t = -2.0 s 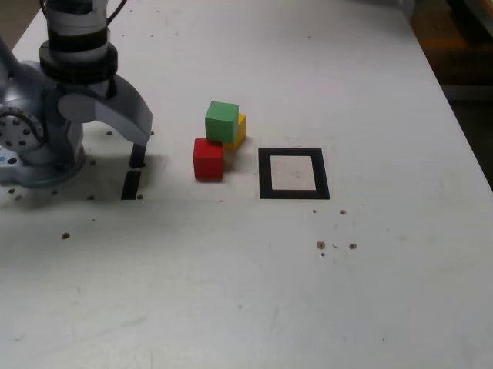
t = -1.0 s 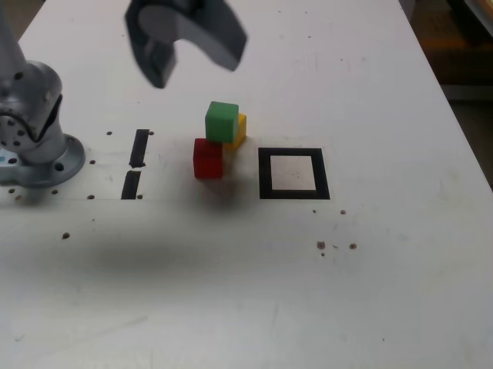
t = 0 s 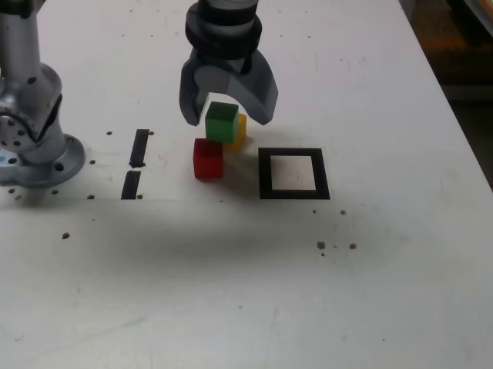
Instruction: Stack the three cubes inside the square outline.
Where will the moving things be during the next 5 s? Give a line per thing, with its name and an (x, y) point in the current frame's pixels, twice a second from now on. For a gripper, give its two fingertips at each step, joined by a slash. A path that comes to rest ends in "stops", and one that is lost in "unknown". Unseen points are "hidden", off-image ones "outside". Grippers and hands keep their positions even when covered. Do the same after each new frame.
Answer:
green cube: (222, 122) (222, 122) (216, 122) (241, 97) (291, 98) (321, 113) (324, 121) (322, 126) stops
gripper: (240, 130)/(205, 120) (216, 128)/(206, 125) (211, 126)/(204, 124) (225, 90)/(218, 88) (308, 94)/(301, 92) (312, 118)/(305, 116) (319, 126)/(310, 124) (360, 140)/(303, 125) (304, 111)/(240, 94) (238, 144)/(173, 133) (220, 174)/(158, 160)

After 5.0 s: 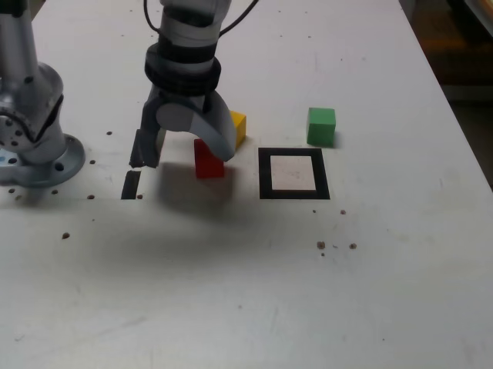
red cube: (209, 158) (207, 158) (203, 155) (221, 150) (265, 151) (294, 155) (297, 157) (290, 165) stops
gripper: (220, 174)/(158, 160) (225, 184)/(169, 170) (196, 174)/(181, 171) (201, 150)/(187, 147) (292, 169)/(278, 166) (288, 175)/(275, 173) (293, 175)/(279, 173) (320, 190)/(267, 180) (299, 135)/(230, 121) (249, 119)/(189, 91) (254, 146)/(208, 123)

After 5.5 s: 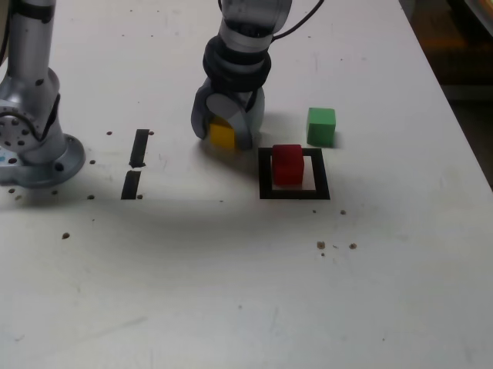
yellow cube: (225, 129) (248, 112) (271, 95) (283, 126) (291, 143) (291, 145) (289, 142) stops
gripper: (224, 139)/(213, 134) (225, 104)/(216, 100) (261, 107)/(251, 107) (269, 137)/(260, 136) (277, 148)/(267, 147) (280, 154)/(271, 153) (281, 152)/(269, 150) (310, 157)/(267, 151) (330, 143)/(262, 135) (356, 79)/(285, 68) (347, 128)/(290, 112)

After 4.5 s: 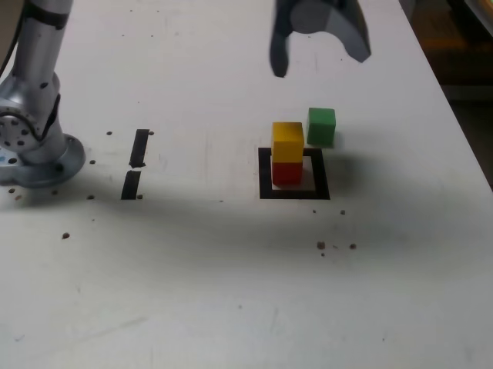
green cube: (321, 127) (321, 127) (321, 127) (321, 127) (321, 127) (320, 71) (314, 31) (289, 93) (286, 105) (288, 112) (290, 119)
gripper: (356, 79)/(285, 68) (347, 128)/(290, 112) (339, 143)/(298, 133) (317, 130)/(306, 127) (315, 132)/(306, 130) (310, 127)/(301, 125) (313, 38)/(302, 38) (284, 103)/(273, 102) (280, 112)/(270, 110) (286, 121)/(273, 119) (321, 133)/(271, 124)

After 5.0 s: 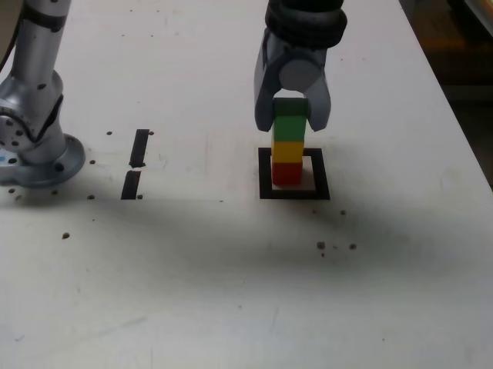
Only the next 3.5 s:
gripper: (321, 133)/(271, 124) (335, 121)/(264, 112) (271, 41)/(188, 38) (217, 117)/(143, 108) (172, 167)/(105, 151) (167, 164)/(101, 147) (163, 165)/(97, 147) (159, 166)/(94, 147)

